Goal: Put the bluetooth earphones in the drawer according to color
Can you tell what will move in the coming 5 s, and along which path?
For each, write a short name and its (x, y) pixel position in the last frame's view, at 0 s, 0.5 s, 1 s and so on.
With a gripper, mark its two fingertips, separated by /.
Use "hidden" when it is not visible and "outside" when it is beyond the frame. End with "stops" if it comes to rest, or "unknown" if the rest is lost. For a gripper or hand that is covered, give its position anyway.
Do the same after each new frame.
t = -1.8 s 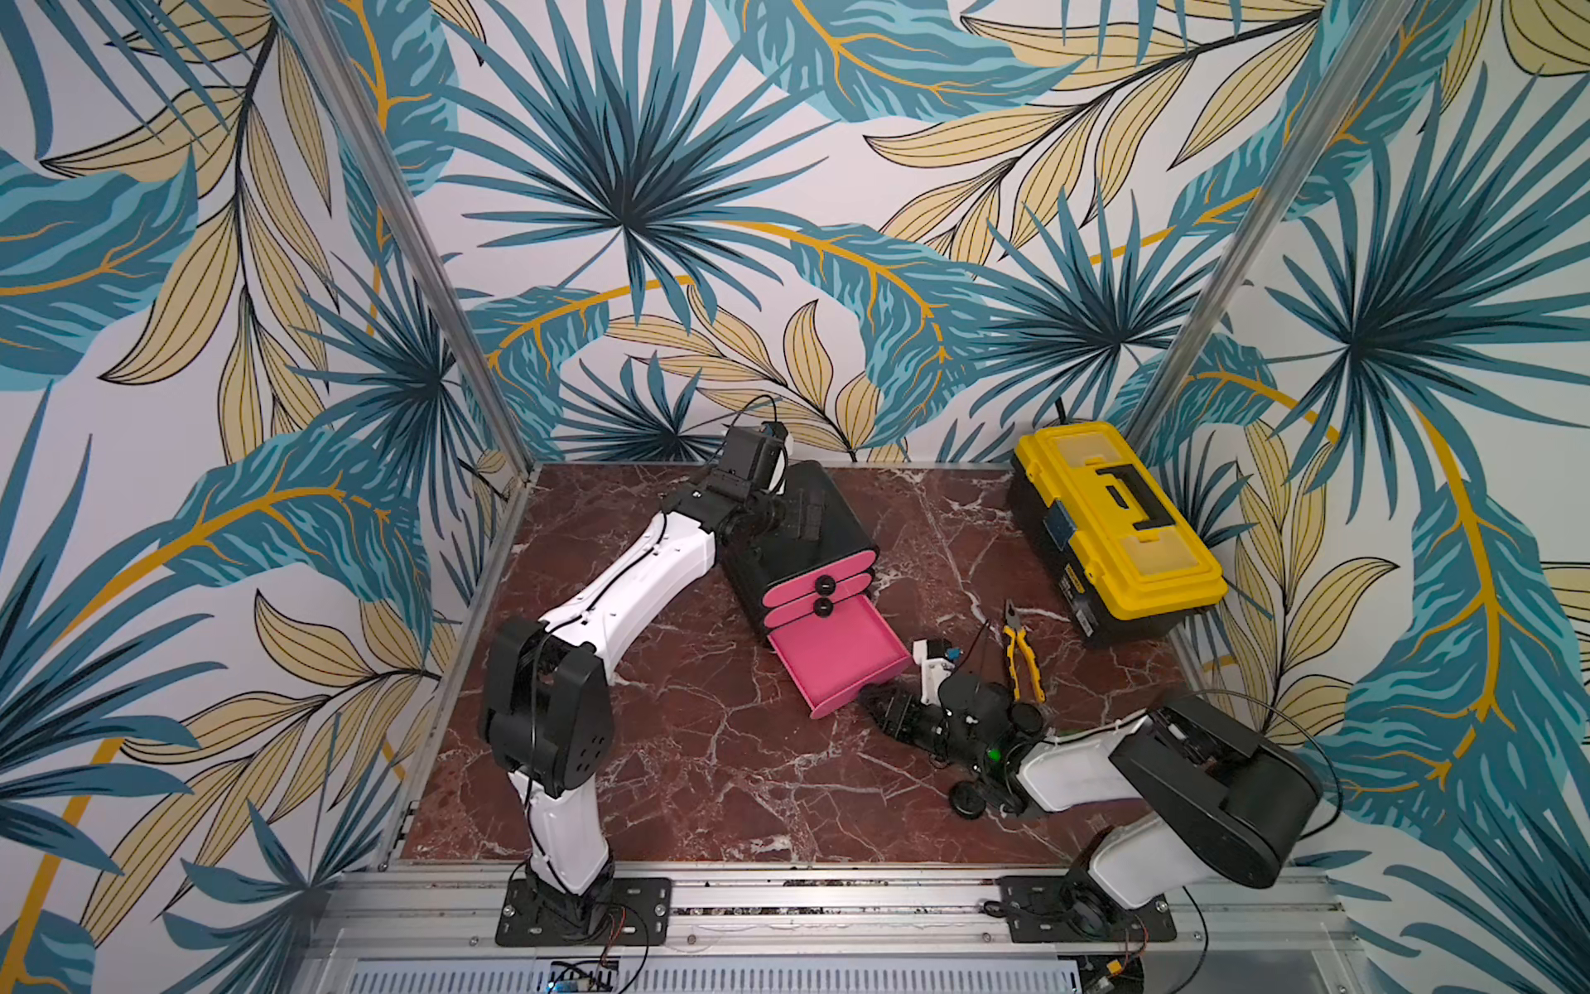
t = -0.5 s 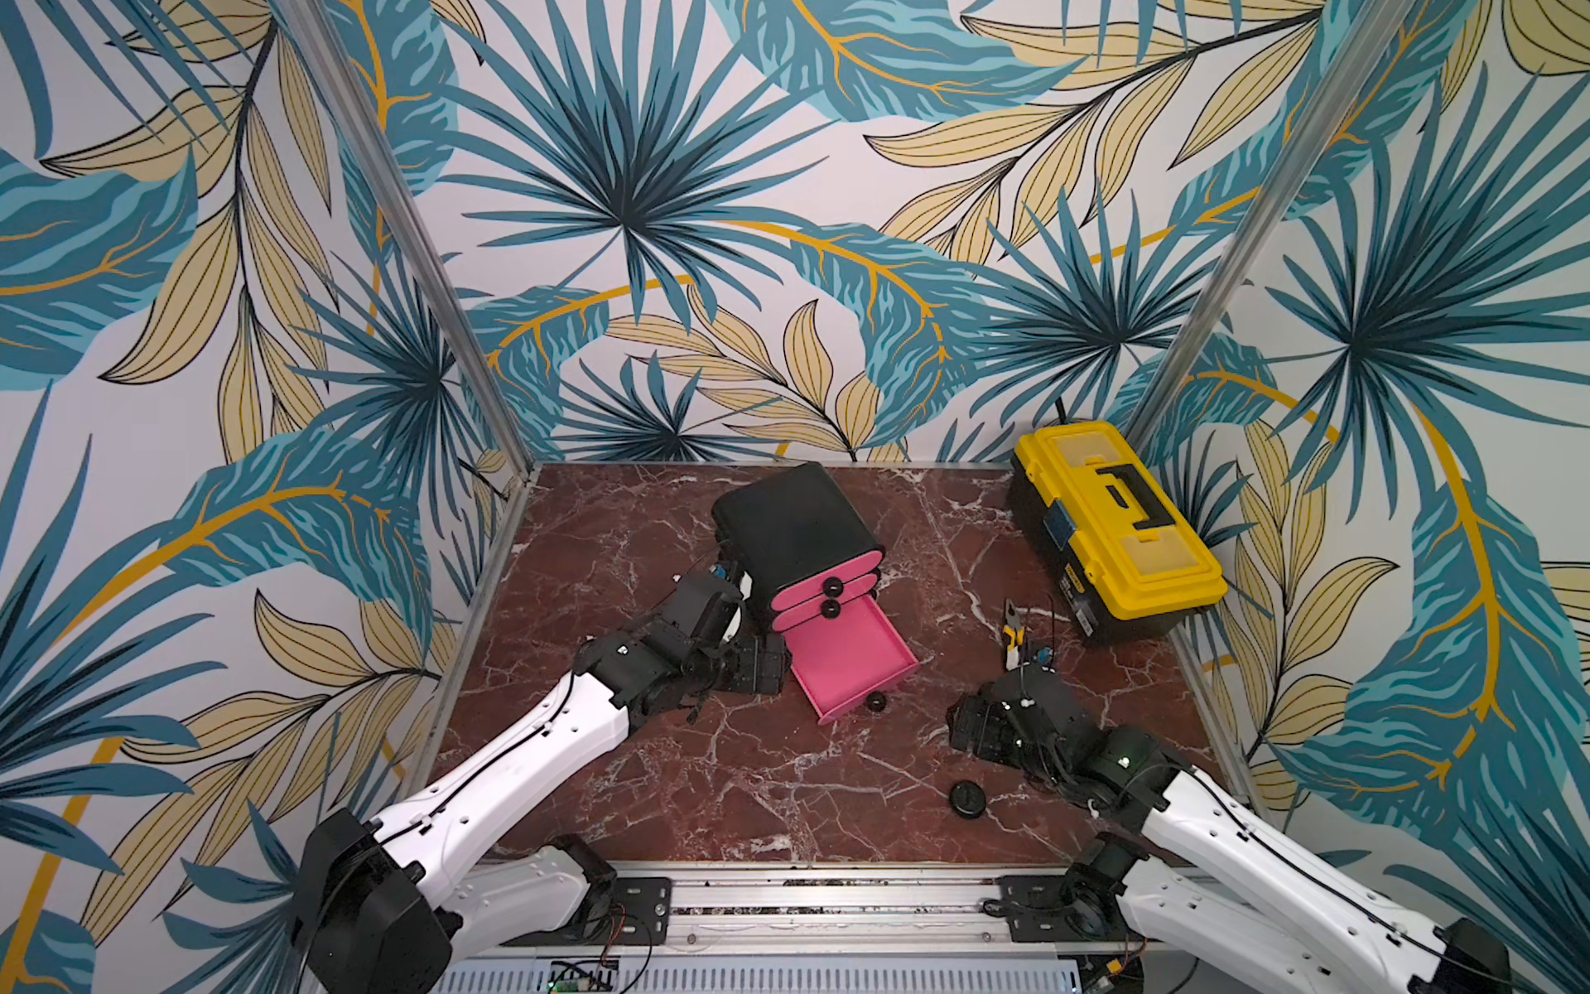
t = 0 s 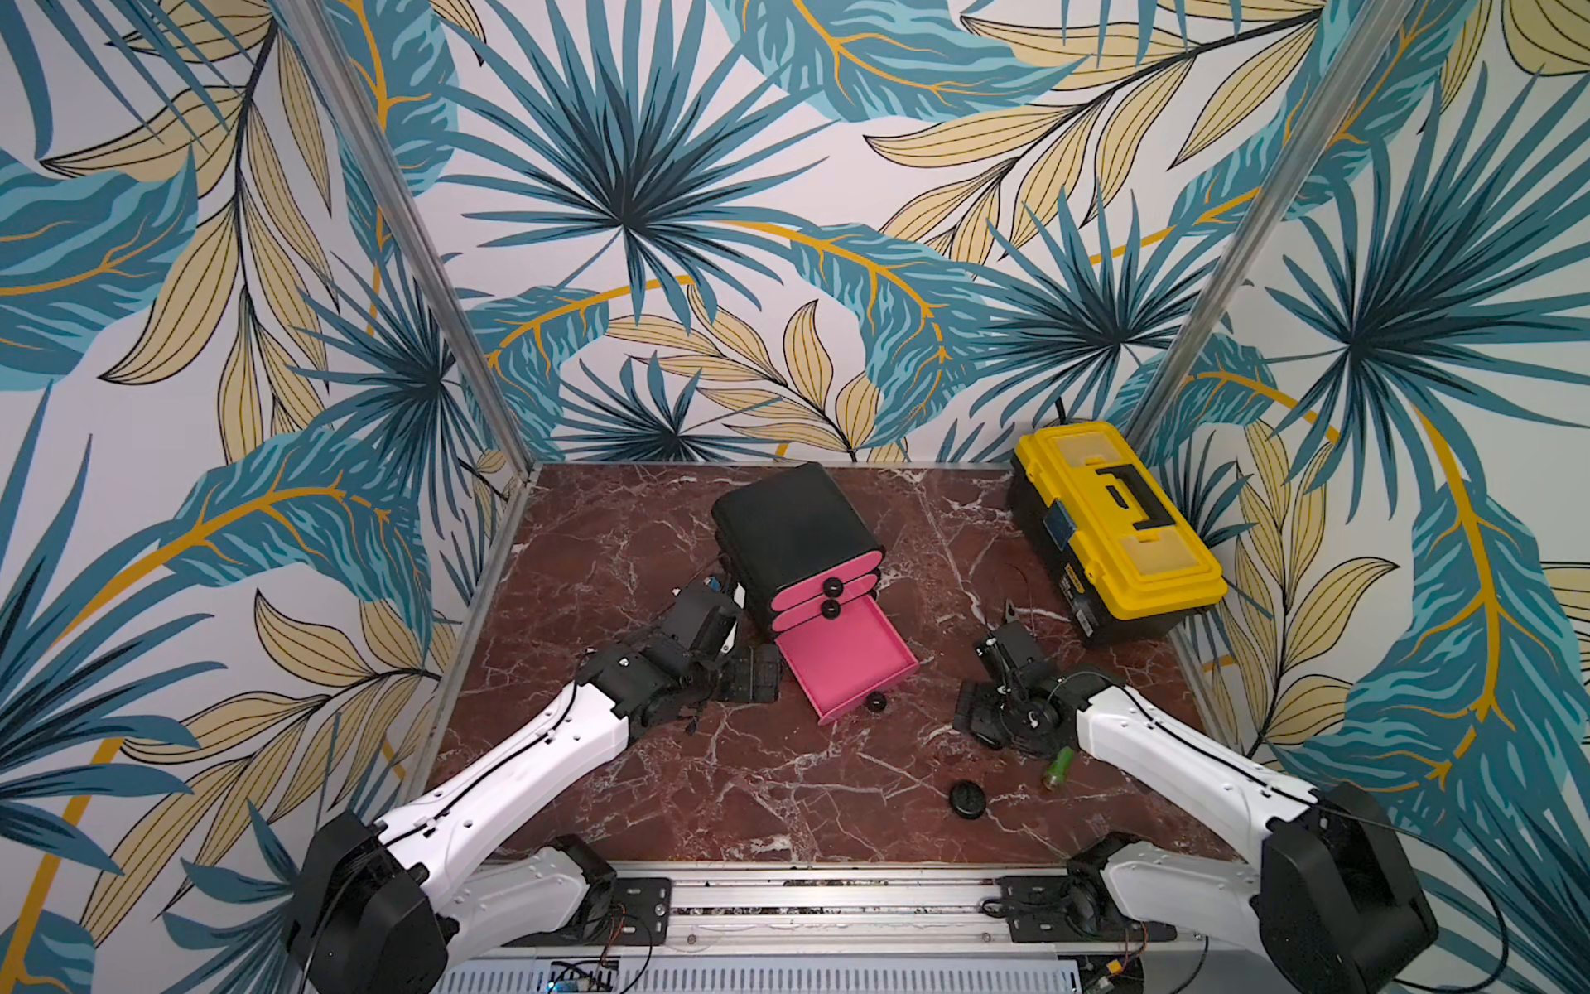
round black earphone case: (979, 731) (974, 731) (968, 731) (960, 728) (948, 714) (915, 675) (886, 655) (878, 661) stops
left gripper: (775, 698)/(778, 651) (775, 698)/(778, 651) (775, 698)/(778, 651) (775, 698)/(776, 651) (774, 698)/(775, 651) (771, 700)/(774, 651) (769, 701)/(771, 651) (766, 702)/(769, 651) (780, 714)/(784, 663) (833, 750)/(846, 704) (923, 801)/(943, 761)
right gripper: (954, 728)/(964, 688) (951, 728)/(956, 683) (948, 729)/(950, 682) (943, 729)/(946, 682) (932, 716)/(936, 670) (898, 676)/(905, 633) (869, 655)/(875, 611) (859, 645)/(864, 601) (896, 657)/(899, 613) (989, 695)/(991, 651) (1045, 713)/(1054, 660)

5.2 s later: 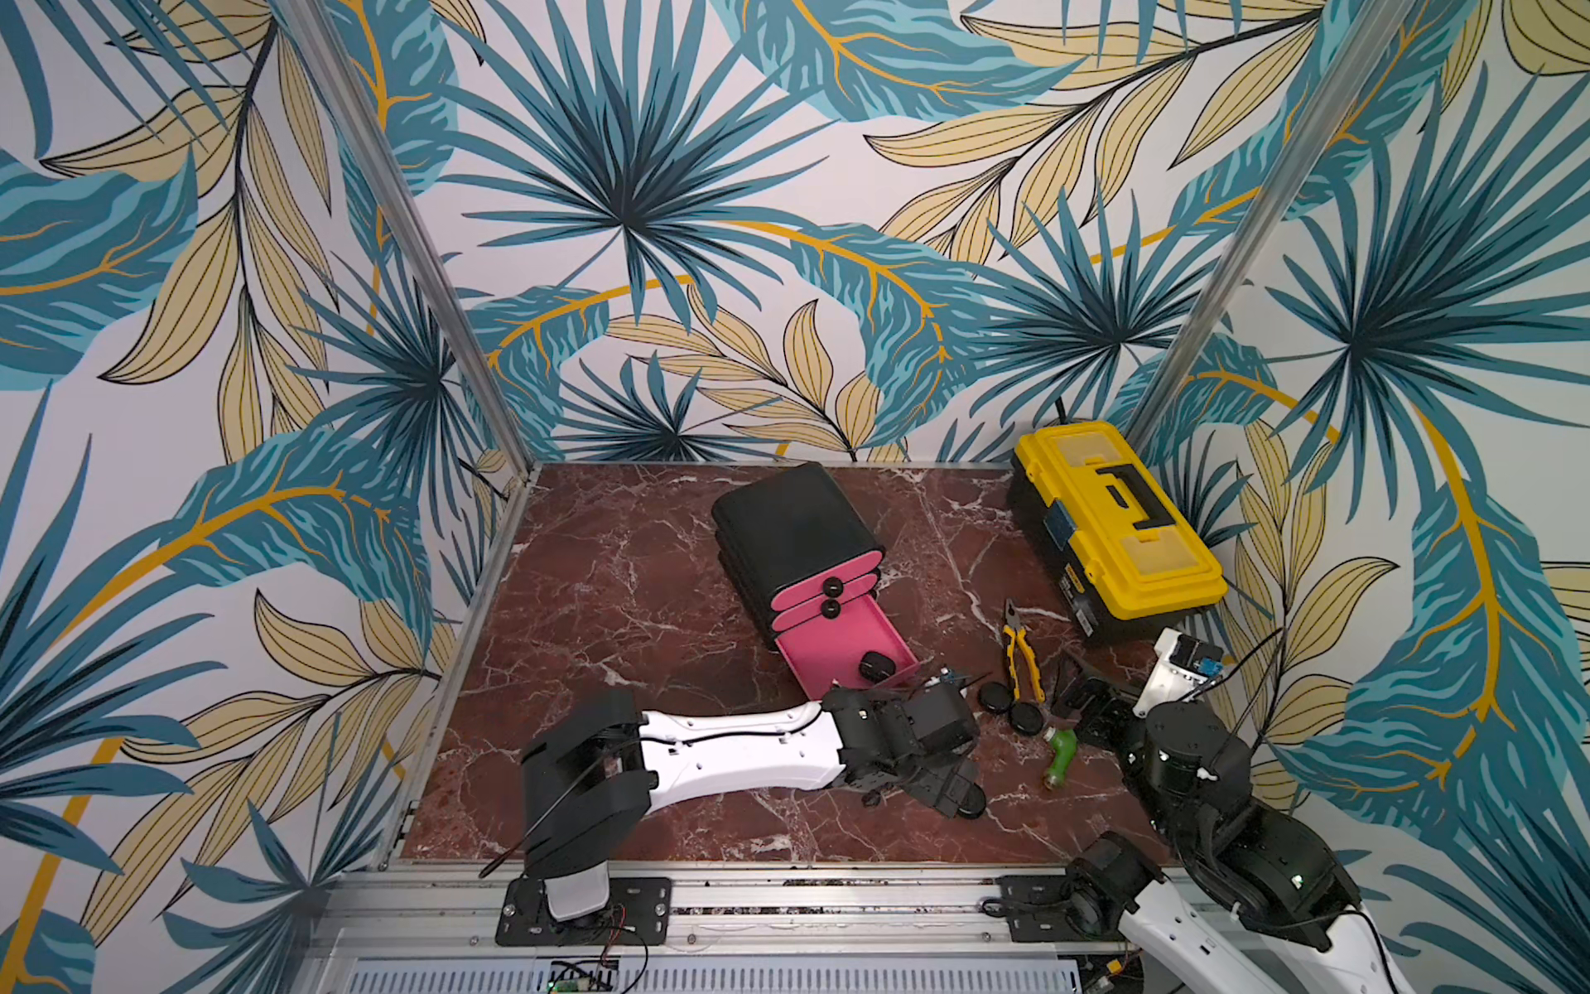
round black earphone case: (966, 798) hidden hidden hidden hidden hidden hidden hidden (832, 693) stops
left gripper: (957, 818)/(979, 780) (981, 836)/(1008, 800) (972, 832)/(998, 799) (951, 818)/(976, 786) (907, 782)/(932, 752) (862, 747)/(887, 718) (833, 723)/(858, 695) (843, 720)/(864, 685) (837, 723)/(854, 681) (827, 728)/(841, 681) (827, 728)/(840, 681)
right gripper: (1051, 713)/(1063, 656) (1051, 714)/(1063, 657) (1051, 715)/(1063, 659) (1044, 716)/(1054, 664) (1024, 716)/(1028, 673) (1004, 716)/(1002, 682) (988, 717)/(979, 688) (965, 724)/(965, 683) (945, 715)/(948, 669) (934, 697)/(938, 655) (933, 688)/(938, 648)

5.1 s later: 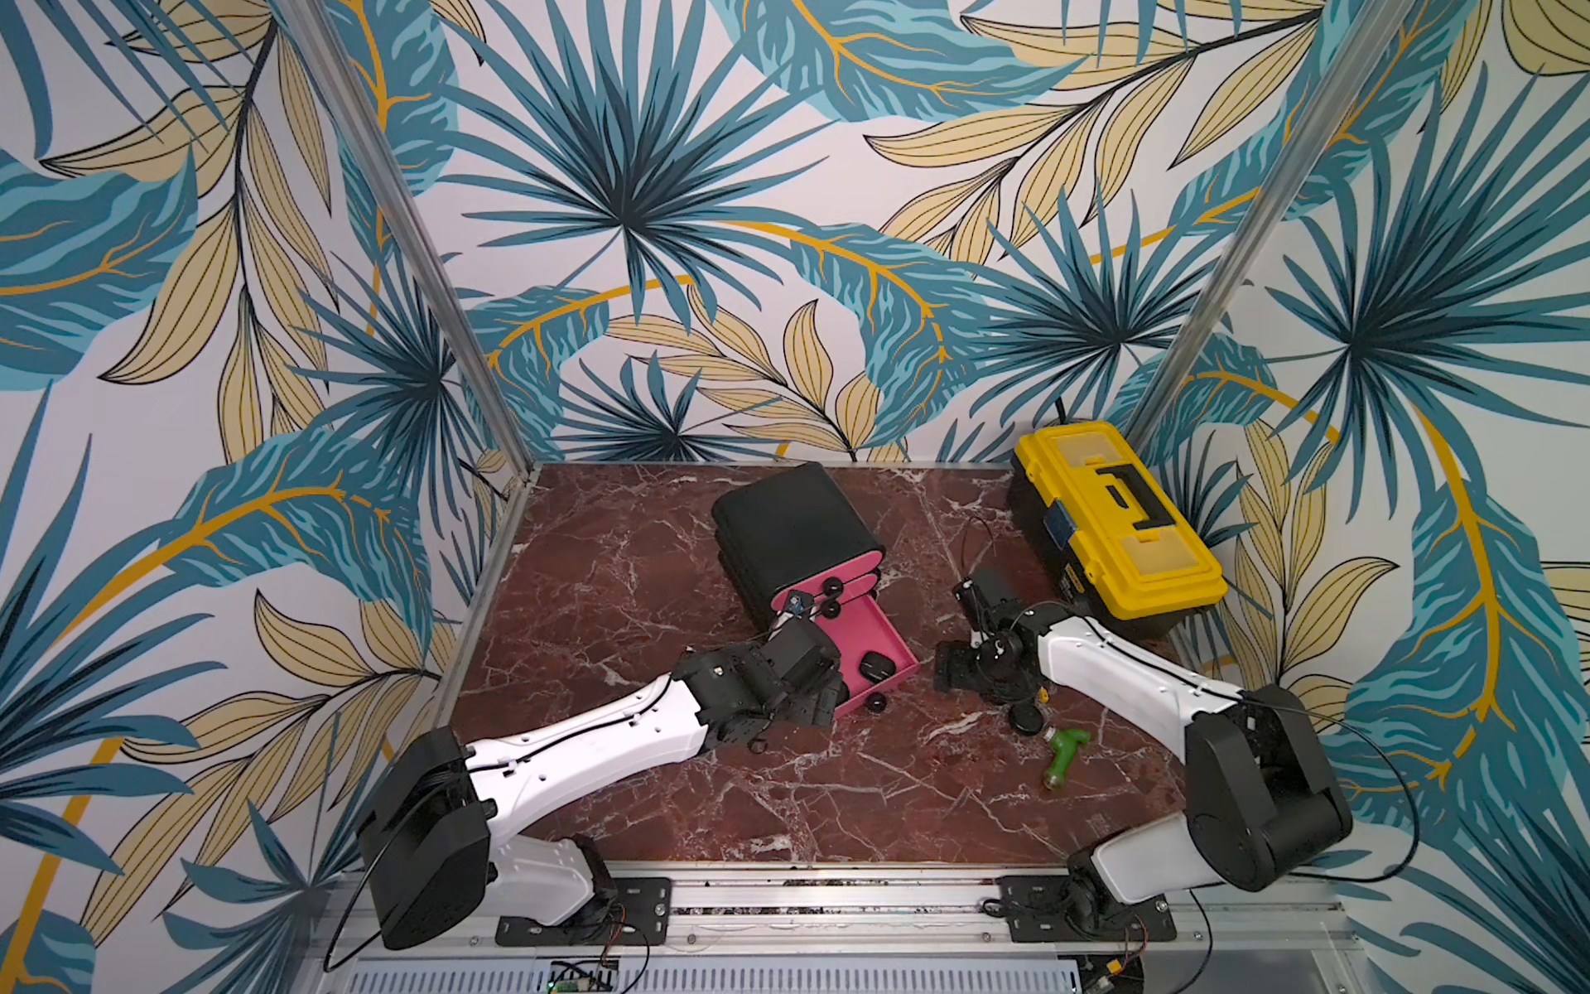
round black earphone case: (996, 691) (996, 691) (996, 691) (986, 694) (977, 698) (954, 678) (916, 636) (885, 616) (870, 616) stops
left gripper: (827, 728)/(840, 681) (827, 726)/(840, 681) (827, 726)/(840, 681) (826, 727)/(839, 681) (824, 728)/(836, 681) (818, 728)/(830, 681) (810, 729)/(819, 681) (802, 731)/(812, 681) stops
right gripper: (934, 686)/(939, 646) (927, 661)/(929, 624) (942, 666)/(947, 626) (951, 686)/(953, 642) (953, 699)/(952, 652) (936, 681)/(935, 635) (899, 641)/(902, 597) (867, 624)/(872, 581) (852, 624)/(860, 581) (850, 634)/(857, 594) (853, 637)/(857, 592)

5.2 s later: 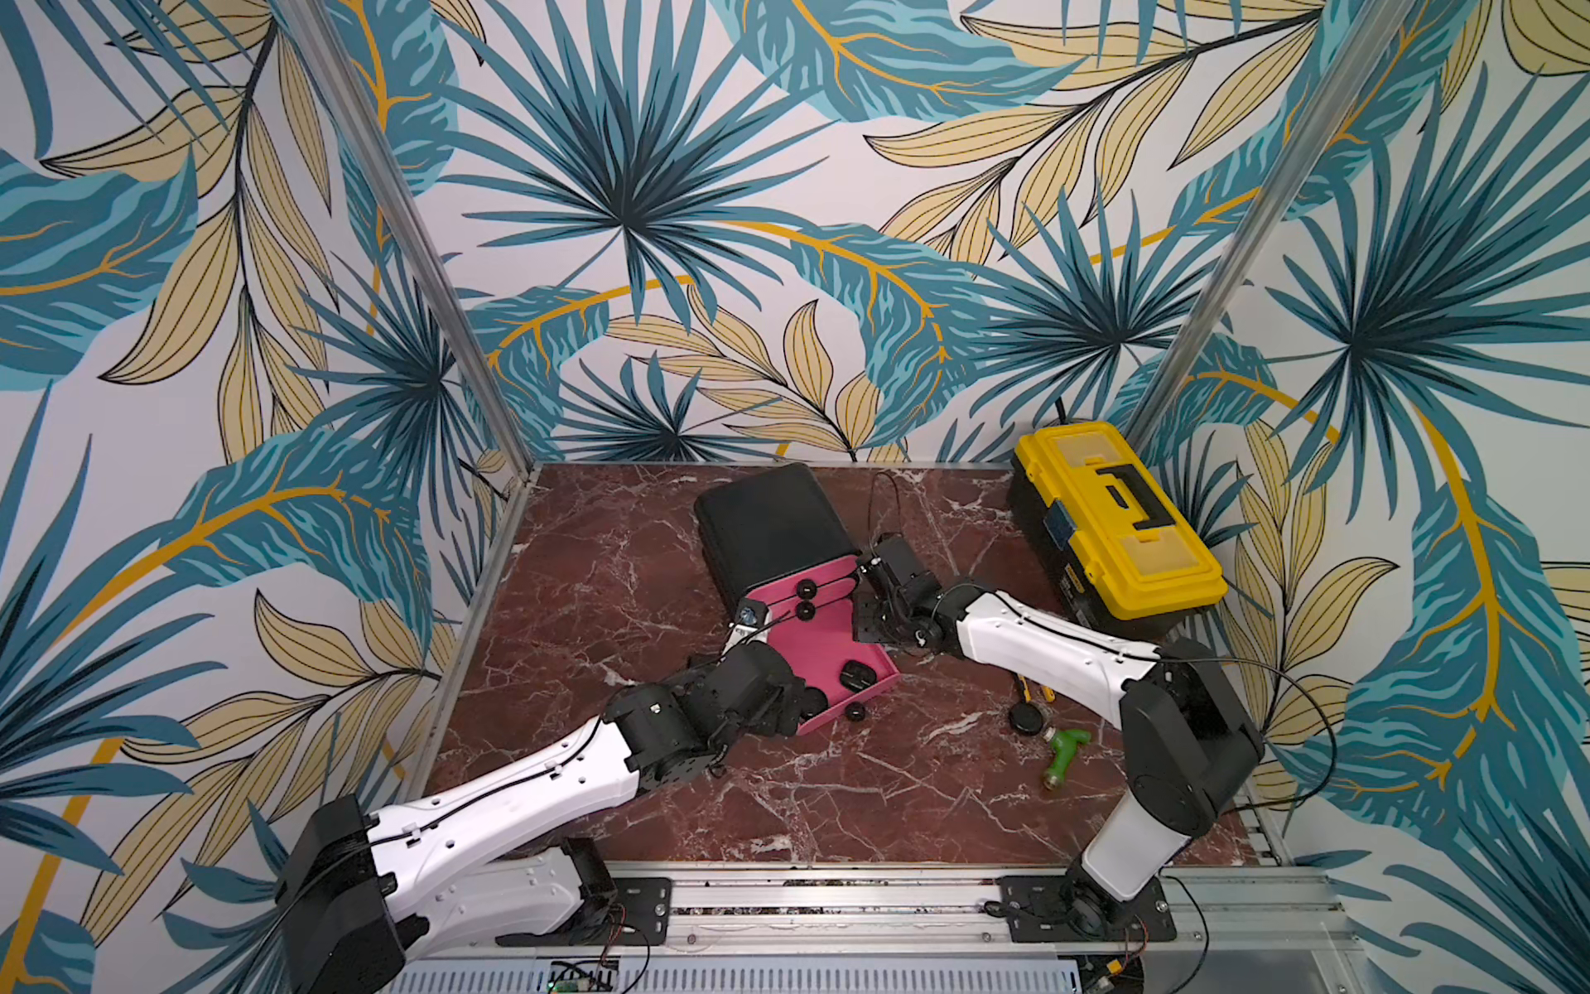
left gripper: (792, 733)/(802, 683) (779, 720)/(782, 668) (778, 721)/(782, 669) (778, 726)/(785, 673) (826, 742)/(837, 695) (889, 753)/(904, 713) (938, 756)/(953, 719) (987, 760)/(1002, 725) (1036, 763)/(1051, 731) (1017, 763)/(1033, 732) (949, 745)/(969, 716)
right gripper: (855, 639)/(857, 591) (846, 652)/(847, 610) (836, 655)/(837, 614) (832, 656)/(835, 614) (890, 655)/(895, 602) (986, 678)/(996, 629) (1020, 691)/(1031, 639) (1054, 703)/(1066, 650) (1088, 716)/(1101, 661) (1084, 715)/(1098, 659) (1064, 712)/(1078, 657)

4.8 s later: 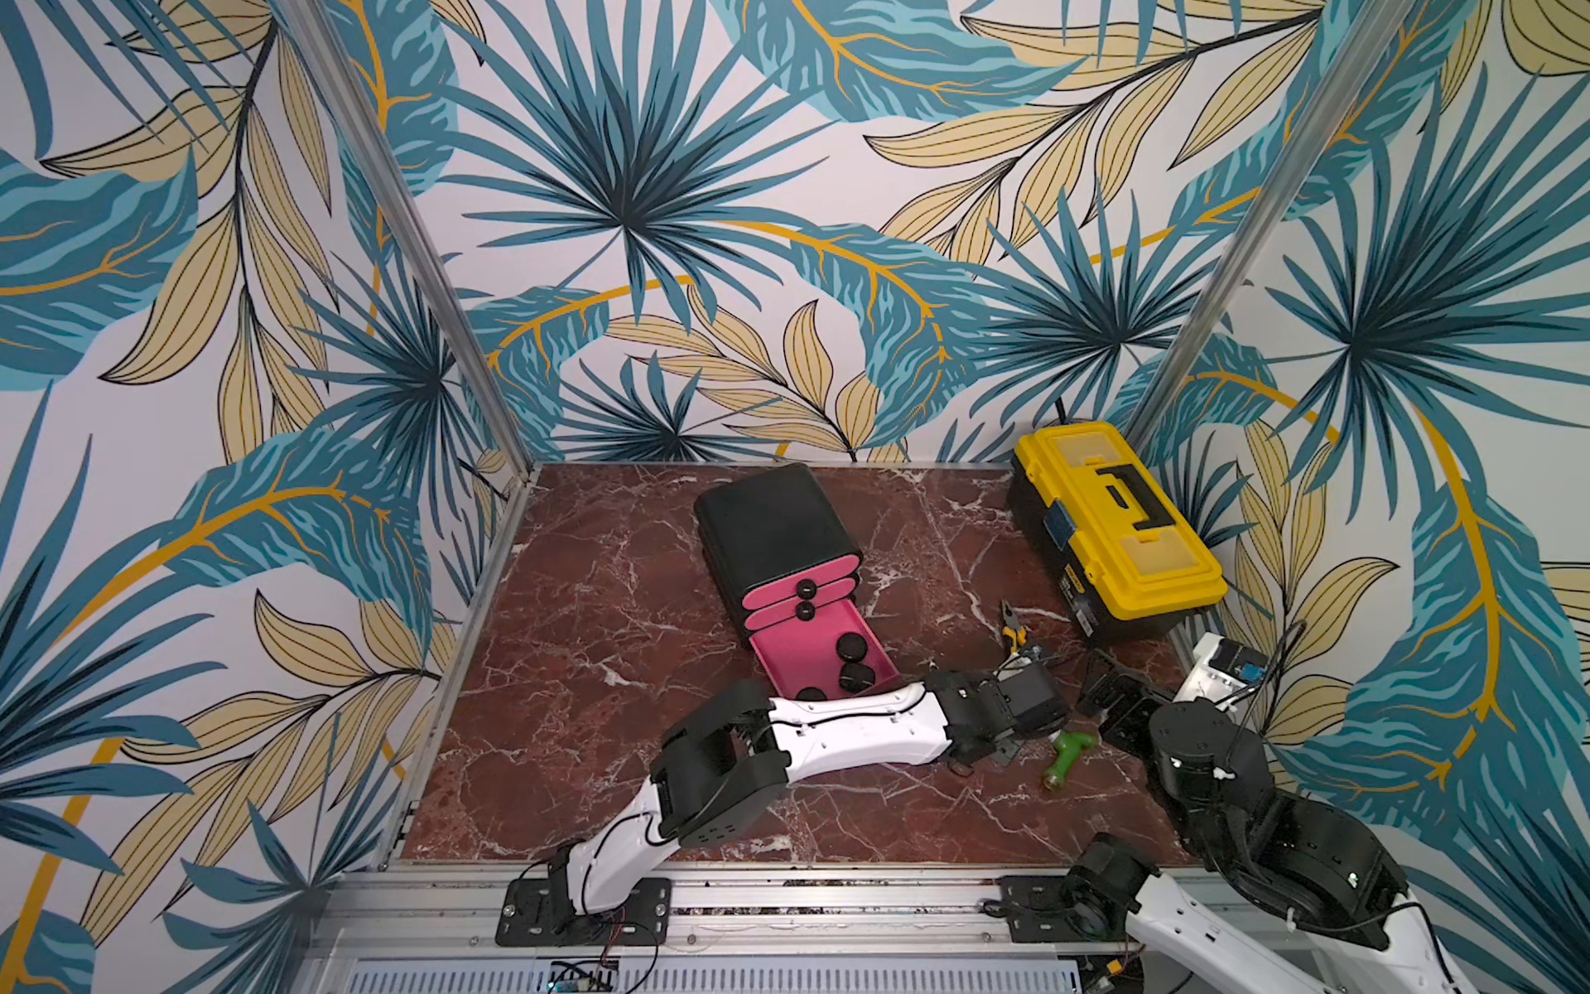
pink drawer with black knob: (825, 663) (825, 663) (825, 663) (825, 663) (825, 663) (825, 663) (825, 663) (825, 663) (821, 659) (811, 646) (800, 629)
round black earphone case: (857, 676) hidden (857, 676) (857, 676) (857, 676) (857, 676) (857, 676) (857, 676) (853, 670) (841, 655) (827, 634)
round black earphone case: (810, 703) hidden (810, 703) (810, 703) (810, 703) (810, 703) (810, 703) (810, 703) (805, 696) (794, 677) (780, 656)
round black earphone case: (852, 646) hidden hidden hidden hidden hidden (852, 646) (852, 646) (848, 641) (838, 627) (827, 611)
round black earphone case: hidden hidden hidden hidden hidden hidden (805, 666) (805, 666) (801, 660) (791, 643) (780, 626)
left gripper: (991, 763)/(1011, 733) (885, 718)/(907, 691) (837, 709)/(859, 682) (810, 701)/(832, 673) (810, 698)/(837, 671) (815, 701)/(862, 681) (811, 622)/(843, 603) (797, 566)/(805, 520) (785, 555)/(790, 509) stops
right gripper: (1078, 713)/(1093, 656) (1043, 711)/(1056, 659) (1010, 716)/(1019, 669) (981, 723)/(986, 678) (959, 731)/(959, 686) (942, 736)/(939, 693) (917, 749)/(909, 708) (893, 748)/(887, 709) (869, 733)/(862, 694) (843, 708)/(837, 666) (815, 676)/(815, 631)

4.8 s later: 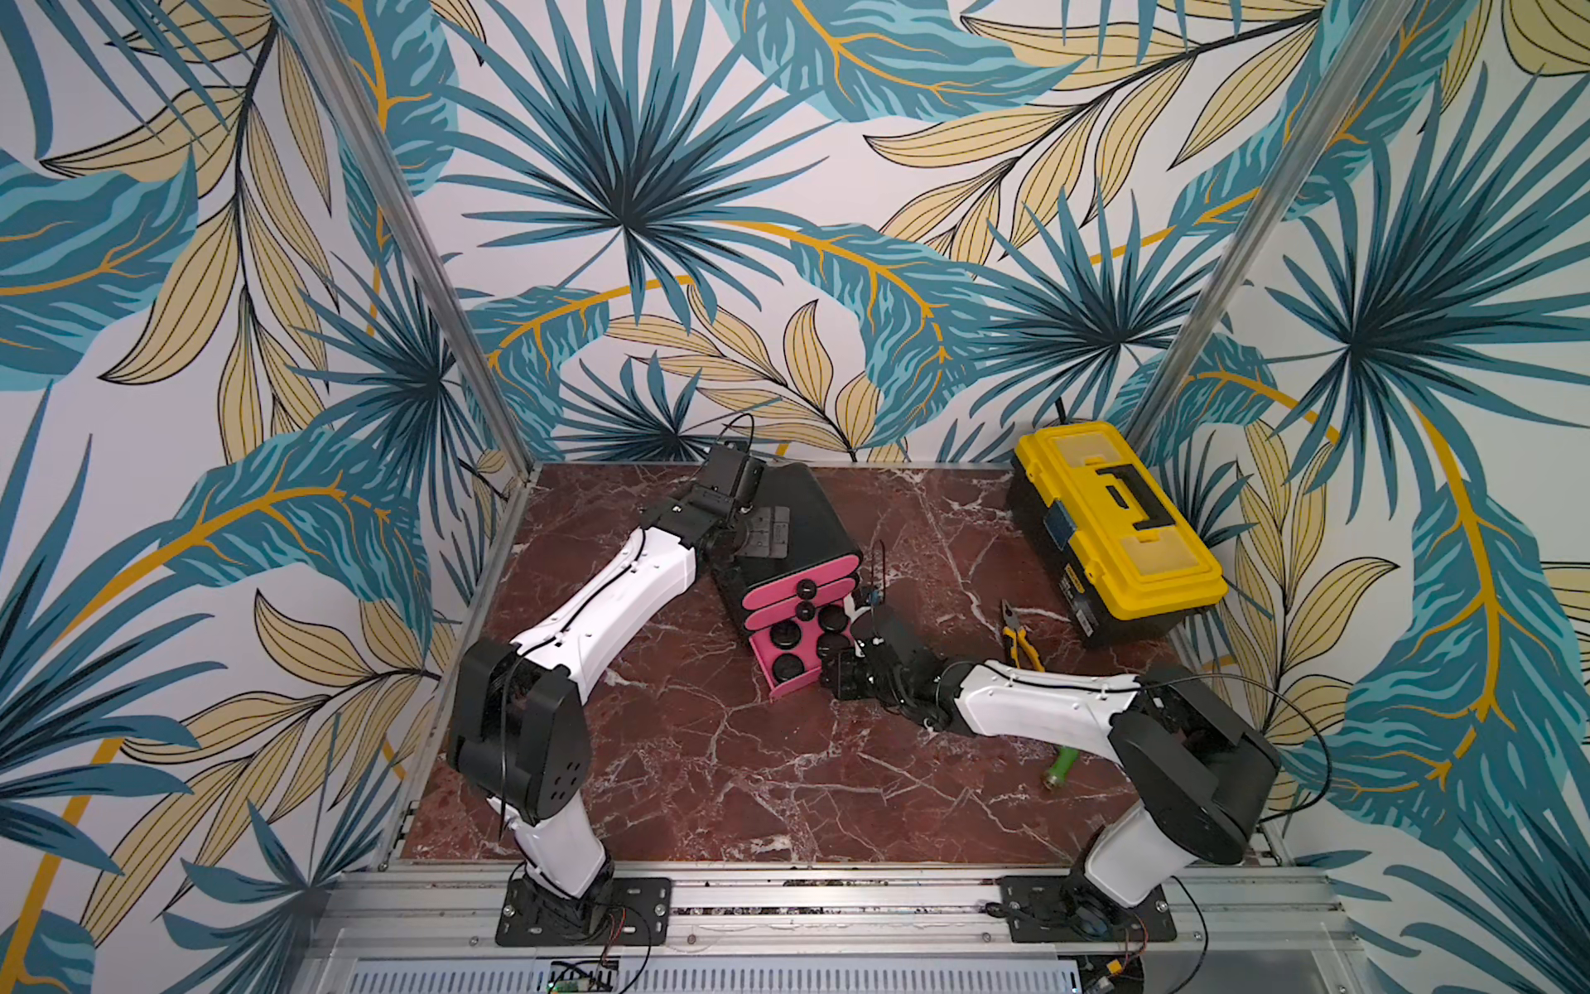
black cabinet with pink drawers: (778, 552) (778, 552) (778, 552) (778, 552) (778, 552) (778, 552) (778, 552) (783, 566) (793, 589) (807, 606) (815, 614)
pink drawer with black knob: (805, 639) (800, 629) (800, 629) (794, 615) (785, 596) (785, 596) (785, 596) (789, 610) (796, 634) (808, 649) (815, 656)
left gripper: (783, 557)/(788, 509) (783, 557)/(785, 509) (783, 557)/(785, 509) (782, 556)/(784, 509) (780, 557)/(783, 513) (743, 545)/(741, 498) (714, 538)/(712, 497) (729, 559)/(727, 521) (759, 588)/(755, 549) (761, 607)/(756, 565) (722, 644)/(718, 592)
right gripper: (827, 693)/(822, 649) (833, 686)/(830, 646) (845, 684)/(843, 655) (837, 663)/(836, 639) (829, 643)/(827, 618) (843, 601)/(846, 573) (839, 549)/(846, 517) (842, 552)/(848, 519) (859, 587)/(862, 552) (887, 621)/(894, 580) (936, 658)/(935, 609)

